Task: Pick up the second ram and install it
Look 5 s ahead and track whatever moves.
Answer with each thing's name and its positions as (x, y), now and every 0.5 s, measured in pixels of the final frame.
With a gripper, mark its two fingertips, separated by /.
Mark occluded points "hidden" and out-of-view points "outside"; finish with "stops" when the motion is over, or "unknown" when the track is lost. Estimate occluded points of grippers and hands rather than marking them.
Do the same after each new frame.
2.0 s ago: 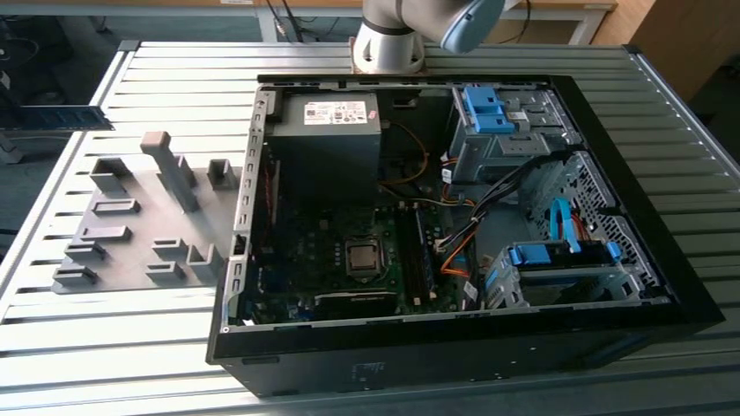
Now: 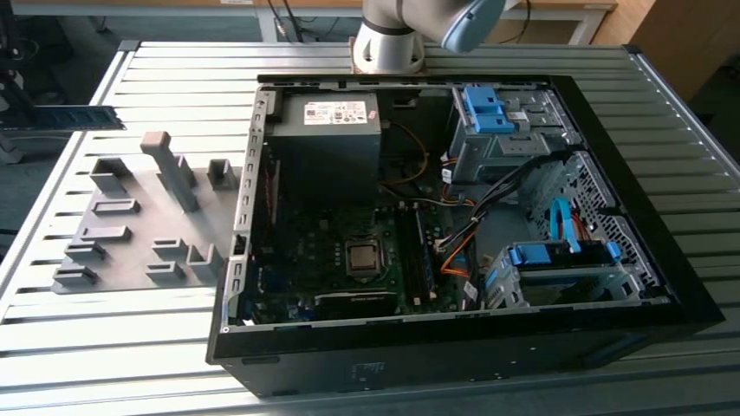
blue RAM stick: (34, 118) (38, 118) (42, 118) (44, 118) (47, 118) (49, 118) (50, 118) (52, 118) (55, 118) stops
gripper: (32, 132)/(30, 135) (38, 132)/(36, 135) (42, 131)/(40, 135) (45, 131)/(43, 135) (46, 131)/(44, 135) (48, 131)/(46, 135) (49, 131)/(47, 135) (50, 131)/(49, 135) (53, 131)/(51, 135) stops

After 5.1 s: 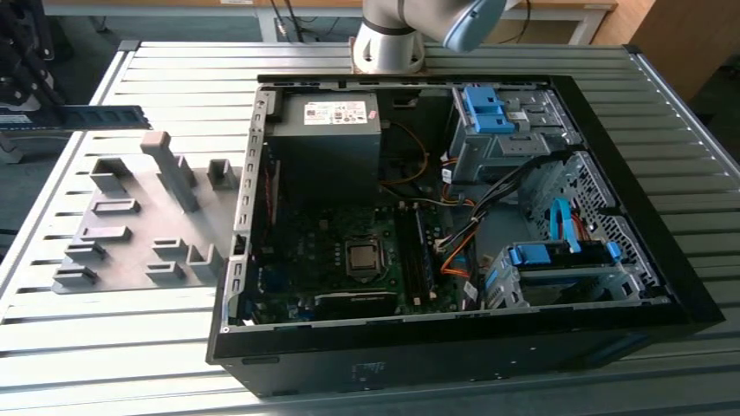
blue RAM stick: (61, 118) (67, 118) (72, 118) (77, 118) (81, 118) (85, 118) (89, 118) (93, 118) (98, 118) (102, 118) (106, 118)
gripper: (60, 131)/(58, 134) (65, 131)/(64, 134) (71, 131)/(69, 134) (75, 130)/(73, 134) (79, 130)/(77, 134) (83, 130)/(81, 134) (86, 130)/(85, 133) (90, 130)/(88, 133) (94, 130)/(92, 133) (97, 130)/(96, 133) (101, 129)/(100, 133)

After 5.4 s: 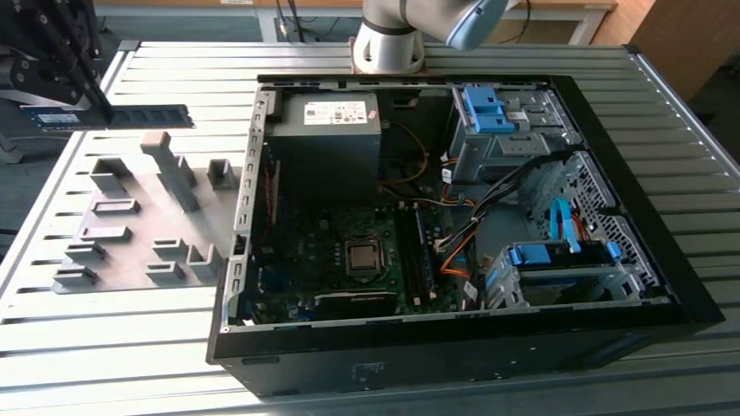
blue RAM stick: (109, 118) (113, 117) (117, 117) (121, 117) (125, 117) (129, 117) (133, 117) (138, 117) (142, 117) (146, 117) (150, 117)
gripper: (104, 129)/(103, 133) (108, 129)/(107, 133) (112, 129)/(111, 133) (116, 129)/(114, 132) (119, 129)/(118, 132) (123, 129)/(122, 132) (127, 129)/(126, 132) (132, 129)/(130, 132) (135, 128)/(134, 132) (139, 128)/(138, 132) (143, 128)/(142, 131)

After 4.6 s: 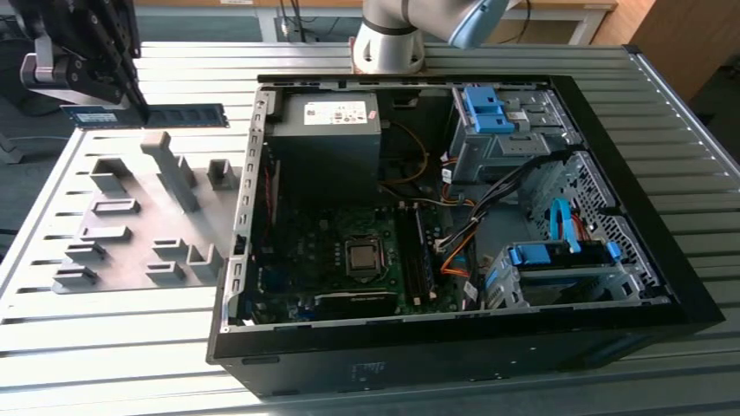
blue RAM stick: (147, 117) (150, 117) (154, 117) (157, 117) (160, 117) (162, 117) (165, 117) (168, 116) (172, 116) (177, 116) (186, 116)
gripper: (140, 128)/(139, 132) (144, 128)/(143, 131) (147, 128)/(146, 131) (150, 128)/(149, 131) (153, 128)/(152, 131) (155, 128)/(154, 131) (158, 128)/(157, 131) (161, 127)/(160, 131) (165, 127)/(164, 131) (169, 127)/(168, 131) (176, 127)/(175, 130)

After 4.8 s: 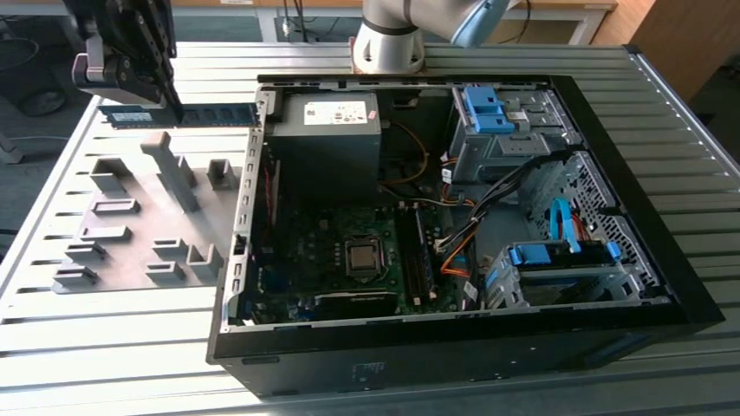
blue RAM stick: (180, 116) (193, 116) (213, 116) (243, 116) (269, 116) (291, 118) (316, 120) (340, 123) (362, 125) (385, 128) (399, 129)
gripper: (173, 127)/(172, 130) (183, 127)/(182, 130) (206, 126)/(205, 129) (231, 126)/(230, 129) (256, 126)/(256, 130) (281, 128)/(281, 131) (305, 129)/(305, 132) (329, 131)/(329, 135) (353, 134)/(353, 137) (375, 135)/(376, 139) (397, 136)/(398, 139)

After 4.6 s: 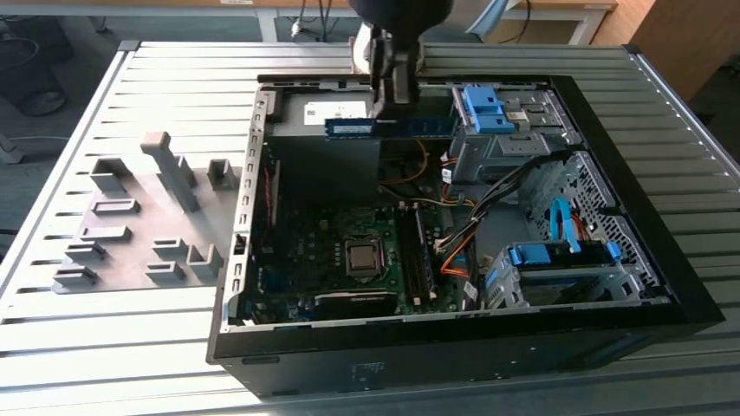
blue RAM stick: (390, 128) (401, 129) (413, 129) (413, 129) (413, 129) (413, 129) (413, 129) (414, 131) stops
gripper: (380, 136)/(380, 139) (398, 136)/(398, 139) (398, 136)/(398, 139) (398, 136)/(399, 139) (398, 136)/(399, 139) (399, 136)/(399, 139) (400, 136)/(400, 139) stops

